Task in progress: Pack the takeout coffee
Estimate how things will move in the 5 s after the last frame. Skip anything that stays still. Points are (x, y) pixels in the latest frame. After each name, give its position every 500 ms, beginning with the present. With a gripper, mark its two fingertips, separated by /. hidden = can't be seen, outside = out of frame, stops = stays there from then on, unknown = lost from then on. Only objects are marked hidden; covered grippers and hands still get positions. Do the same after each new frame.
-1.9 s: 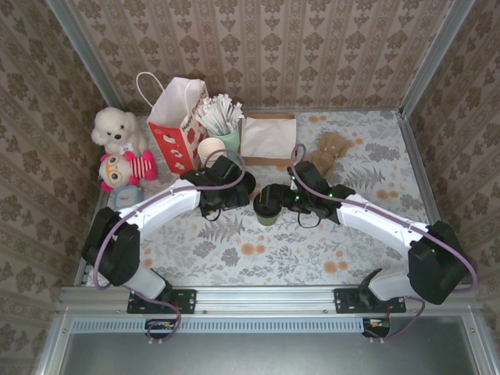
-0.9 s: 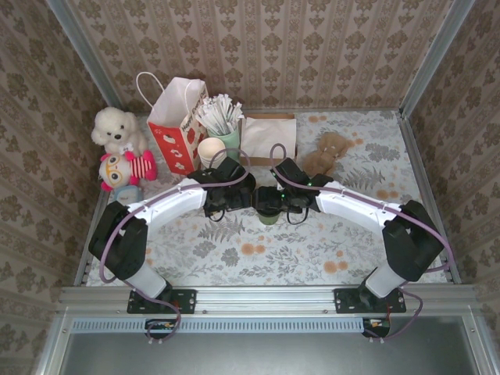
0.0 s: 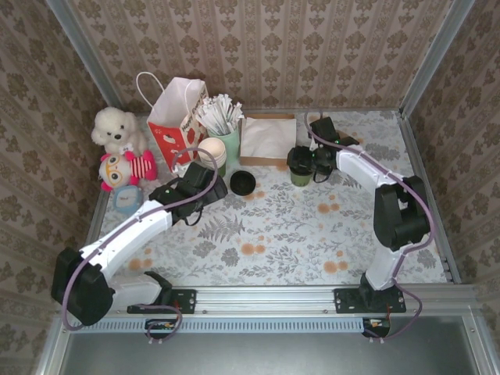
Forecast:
green coffee cup with black lid: (301, 170) (312, 148) (308, 140) stops
red and white paper bag: (179, 127) (179, 127) (179, 127) (179, 127) (179, 127) (179, 127) (180, 127) (178, 133) (164, 139) (159, 195) (203, 191)
brown pulp cup carrier: (331, 147) (345, 141) (349, 137) stops
robot's left gripper: (191, 198)/(217, 186) (178, 199)/(203, 184) (175, 201)/(199, 185) (173, 202)/(196, 184) (145, 183)/(165, 161) (151, 140)/(162, 112) (170, 145)/(174, 132) (161, 140)/(162, 137) (139, 162)/(139, 162) (125, 203)/(125, 203) (165, 199)/(165, 199)
robot's right gripper: (292, 162)/(312, 168) (304, 140)/(324, 147) (300, 130)/(320, 139) (299, 130)/(321, 140) (308, 123)/(333, 133) (320, 138)/(345, 147) (323, 147)/(348, 156) (324, 146)/(349, 155) (325, 146)/(350, 155) (322, 140)/(348, 149) (323, 137)/(349, 145)

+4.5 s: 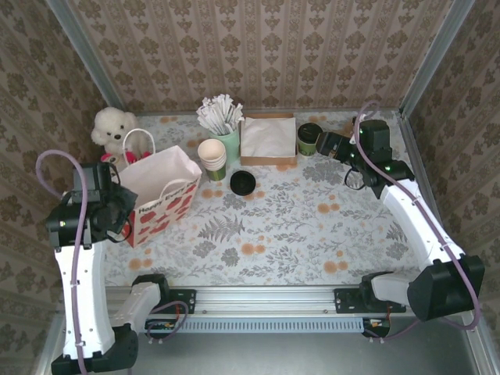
red and white paper bag: (159, 195) (203, 191) (246, 186) (272, 184) stops
brown pulp cup carrier: (349, 137) (349, 137) (349, 137) (350, 139) (353, 144) (355, 147) (356, 145) (356, 143) (358, 149) (357, 173) (344, 186)
robot's left gripper: (126, 203)/(126, 203) (165, 199)/(165, 199) (211, 184)/(212, 183) (224, 175)/(240, 165) (184, 166)/(204, 151) (180, 167)/(200, 152) (180, 168)/(200, 154) (174, 168)/(196, 153) (175, 174)/(196, 159) (179, 174)/(200, 160) (184, 170)/(206, 157)
robot's right gripper: (322, 140)/(348, 149) (323, 137)/(349, 145) (335, 137)/(360, 141) (341, 131)/(361, 131) (336, 132)/(355, 135) (338, 152)/(358, 158) (342, 145)/(363, 149) (347, 141)/(363, 147) (353, 146)/(363, 148) (350, 175)/(362, 176) (331, 185)/(346, 184)

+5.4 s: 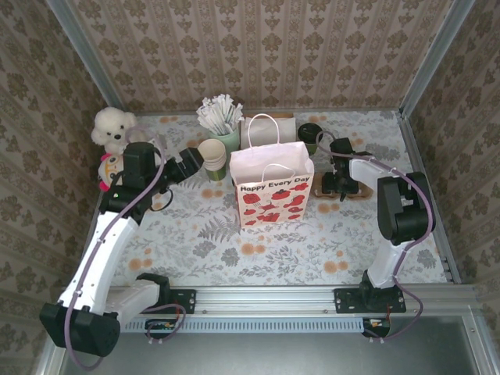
brown pulp cup carrier: (342, 186) (341, 184) (350, 155) (335, 130) (295, 127) (275, 131) (272, 136) (270, 142) (273, 156) (273, 167) (271, 172)
robot's left gripper: (176, 169)/(198, 156) (163, 181)/(182, 163) (172, 178)/(191, 162) (209, 165)/(233, 158) (217, 147)/(242, 152) (248, 106)/(259, 121) (259, 114)/(264, 125) (262, 120)/(263, 122) (263, 119)/(263, 119) (264, 111)/(264, 111) (266, 117)/(266, 117)
robot's right gripper: (329, 190)/(345, 190) (336, 185)/(345, 185) (349, 162)/(357, 163) (341, 126)/(348, 128) (289, 128)/(293, 130) (273, 132)/(278, 134) (270, 137)/(274, 139) (266, 144)/(271, 146) (269, 154)/(274, 156) (274, 168)/(281, 169) (274, 173)/(282, 173)

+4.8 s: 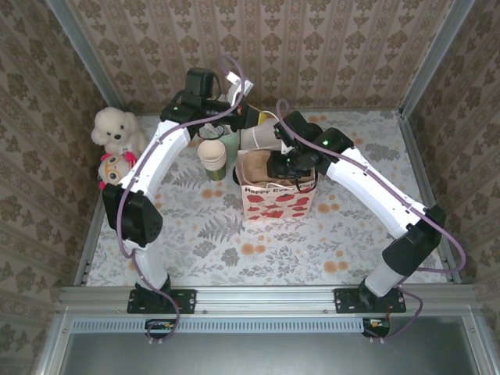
brown pulp cup carrier: (270, 171) (271, 174) (272, 176) (272, 179) (270, 180) (270, 181) (270, 182) (271, 183) hidden hidden hidden
robot's left gripper: (265, 117)/(265, 117) (277, 124)/(277, 124) (270, 120)/(270, 120) (267, 112)/(267, 112) (268, 112)/(268, 111) (258, 119)/(265, 116) (237, 137)/(254, 158) (276, 174)/(280, 196) (280, 196)/(280, 196) stops
robot's right gripper: (273, 171)/(280, 171) (277, 176)/(285, 175) (276, 181)/(283, 179) (274, 185)/(282, 183) (273, 190)/(280, 188) (271, 188)/(278, 186) (270, 192)/(278, 190) (270, 192)/(278, 191) (269, 192)/(276, 191) (269, 193)/(276, 192) (268, 196)/(275, 195)

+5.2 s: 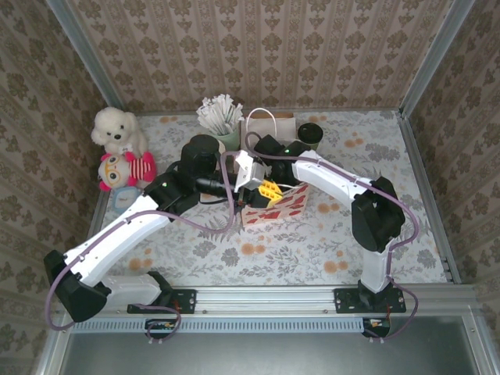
red and white paper bag: (273, 183) (273, 183) (271, 181) (268, 179) (267, 180) (265, 181) (265, 184) (267, 193) (266, 191) (265, 195) (264, 196)
brown pulp cup carrier: hidden hidden (270, 189) (266, 187) (265, 190) (264, 192) (264, 195) (267, 202) (266, 202) (266, 205) (266, 206)
robot's left gripper: (281, 197)/(281, 198) (270, 191)/(270, 195) (225, 157)/(247, 171) (215, 178)/(239, 175) (230, 173)/(233, 173) (229, 174)/(229, 174) (230, 176)/(230, 176) stops
robot's right gripper: (267, 197)/(274, 196) (268, 201)/(274, 200) (267, 198)/(273, 197) (264, 195)/(270, 193) (261, 194)/(269, 192) (256, 199)/(269, 194) (247, 202)/(270, 191) (252, 215)/(261, 196) (262, 222)/(263, 207) (265, 225)/(263, 210) (266, 224)/(263, 208)

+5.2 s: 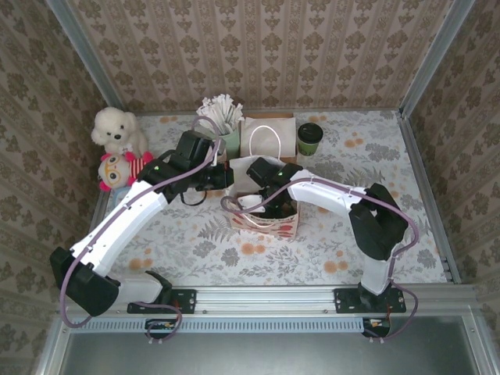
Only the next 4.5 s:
red and white paper bag: (263, 197) (264, 196) (265, 196) (265, 196) (264, 196) (264, 195) (267, 196) (267, 190) (269, 186) (271, 182)
robot's left gripper: (232, 178)/(232, 178) (235, 176)/(235, 176) (236, 175)/(236, 175) (236, 174)/(236, 174) (237, 175)/(237, 175) (237, 174)/(237, 174) (237, 174)/(237, 174) (237, 172)/(237, 172) (236, 171)/(236, 171) (234, 169)/(239, 168)
robot's right gripper: (263, 226)/(260, 209) (262, 222)/(259, 205) (264, 219)/(260, 203) (263, 223)/(260, 206) (266, 224)/(264, 208) (264, 220)/(262, 203) (258, 217)/(258, 194) (253, 199)/(259, 168) (271, 164)/(296, 140) (307, 172)/(329, 174)

